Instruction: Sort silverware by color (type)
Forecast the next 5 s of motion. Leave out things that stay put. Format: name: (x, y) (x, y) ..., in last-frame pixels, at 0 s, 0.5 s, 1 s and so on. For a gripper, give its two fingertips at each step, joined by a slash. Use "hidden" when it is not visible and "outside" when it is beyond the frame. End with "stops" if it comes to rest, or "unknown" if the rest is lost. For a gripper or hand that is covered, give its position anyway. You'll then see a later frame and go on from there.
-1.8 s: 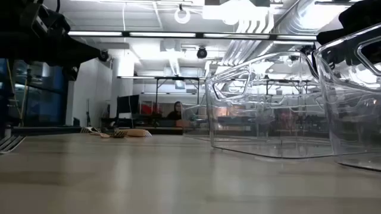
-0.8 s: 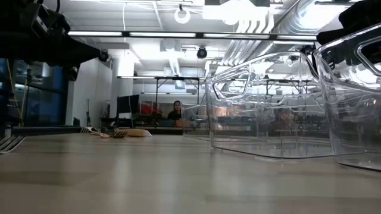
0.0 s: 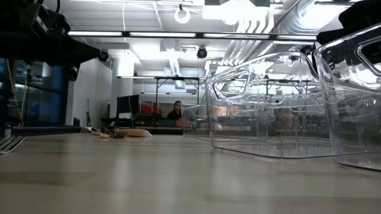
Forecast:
robot's left gripper: (100, 55)/(100, 54) (100, 54)/(100, 54) (100, 55)/(100, 54) (100, 55)/(100, 55) (100, 54)/(100, 54) (100, 55)/(100, 54) (100, 54)/(100, 54) (100, 54)/(100, 54) (100, 54)/(100, 54) (100, 55)/(100, 54) (101, 42)/(101, 42)
robot's right gripper: (319, 39)/(319, 39) (319, 39)/(319, 39) (319, 39)/(319, 39) (319, 39)/(319, 39) (319, 39)/(319, 39) (319, 39)/(319, 39) (319, 39)/(319, 39) (319, 20)/(319, 20) outside outside outside

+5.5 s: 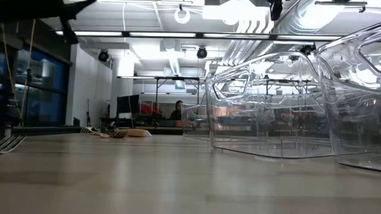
fork with reddish-brown handle: (95, 133) (95, 133) (95, 133) (95, 133) (95, 133) (90, 133) (81, 131) (100, 100) (128, 61) (155, 23) (185, 17)
robot's left gripper: (100, 3)/(100, 2) (94, 73)/(100, 69) (82, 106)/(94, 102) (84, 124)/(97, 121) (81, 134)/(94, 132) (82, 135)/(88, 134) (80, 132)/(80, 132) (97, 105)/(98, 105) (142, 11)/(142, 11) (166, 6)/(166, 6) (203, 1)/(203, 1)
robot's right gripper: outside outside (242, 0)/(242, 0) (242, 7)/(242, 7) (242, 7)/(242, 7) (242, 7)/(242, 7) (242, 7)/(242, 7) (242, 7)/(242, 7) outside outside outside/(212, 8)

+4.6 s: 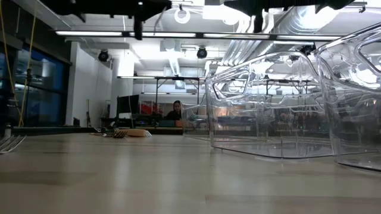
fork with reddish-brown handle: (161, 15) (191, 17) (209, 17) (209, 15) (221, 18) (252, 28) (283, 38) (295, 85) (298, 123) (295, 131) (292, 133)
robot's left gripper: (174, 5)/(174, 5) (209, 3)/(209, 3) (221, 1)/(221, 1) (221, 3)/(221, 3) (214, 10)/(215, 4) (166, 6)/outside (146, 7)/(147, 0) stops
robot's right gripper: outside/(223, 3) outside/(211, 8) outside/(211, 6) outside outside outside (280, 31)/(280, 31) (298, 92)/(298, 92) (302, 121)/(302, 121) (300, 127)/(302, 127) (304, 113)/(309, 114)

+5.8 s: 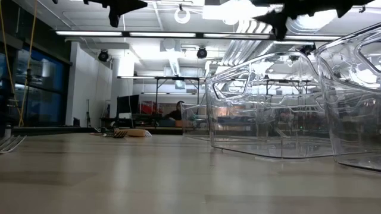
fork with light wooden handle: (129, 133) (129, 133) (129, 133) (129, 133) (129, 133) (129, 133) (129, 133) (124, 133) (121, 133) (124, 129) (137, 96)
fork with thin orange handle: (102, 134) (102, 134) (102, 134) (102, 134) (102, 134) (102, 134) (102, 134) (101, 134) (86, 135) (76, 135) (76, 135)
robot's left gripper: (147, 4)/outside (147, 3)/outside (146, 5)/outside (145, 52)/(148, 46) (136, 105)/(136, 105) (132, 125)/(129, 127) (129, 127)/(126, 129) (124, 133)/(120, 134) (122, 133)/(122, 133) (122, 133)/(122, 133) (141, 97)/(141, 97)
robot's right gripper: (252, 3)/(250, 16) outside/(245, 3) outside/(245, 2) outside/(244, 4) outside/(245, 9) (246, 1)/(244, 12) stops

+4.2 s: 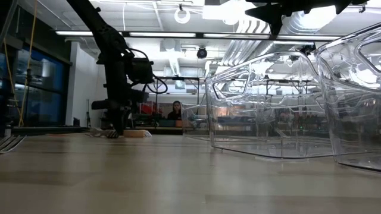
fork with light wooden handle: (121, 133) (126, 126) (145, 76) (164, 26) (166, 21) (186, 17) (206, 21) (214, 22) (220, 22) (225, 23) (228, 32)
robot's left gripper: (123, 133)/(122, 134) (127, 125)/(127, 125) (160, 62)/(160, 62) (167, 14)/(168, 13) (168, 8)/(168, 7) (189, 4)/(189, 3) (210, 2)/(210, 1) (210, 3)/(210, 2) (210, 6)/(211, 2) (192, 13)/(194, 5) (150, 4)/outside
robot's right gripper: (246, 1)/(245, 12) (246, 1)/(245, 12) (246, 1)/(244, 12) outside/(244, 5) outside/(240, 10) (216, 10)/(215, 22) (207, 12)/(206, 24) (207, 16)/(207, 24) (207, 20)/(207, 20) (218, 19)/(218, 19) (238, 30)/(238, 30)

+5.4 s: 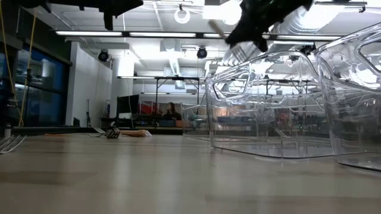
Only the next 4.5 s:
fork with light wooden handle: (229, 42) (226, 85) (221, 117) (219, 125) (220, 132) stops
robot's left gripper: (143, 2)/outside (143, 6)/(143, 6) (143, 6)/(143, 6) (143, 6)/(143, 6) (143, 6)/(143, 6) (143, 6)/(143, 6) (143, 6)/(143, 6) (143, 6)/(143, 6) (141, 10)/(142, 8) (67, 44)/(69, 33)
robot's right gripper: (227, 44)/(227, 44) (220, 95)/(220, 95) (218, 117)/(218, 117) (218, 117)/(218, 117) (219, 117)/(224, 120) (229, 68)/(233, 73) (233, 2)/(232, 11) stops

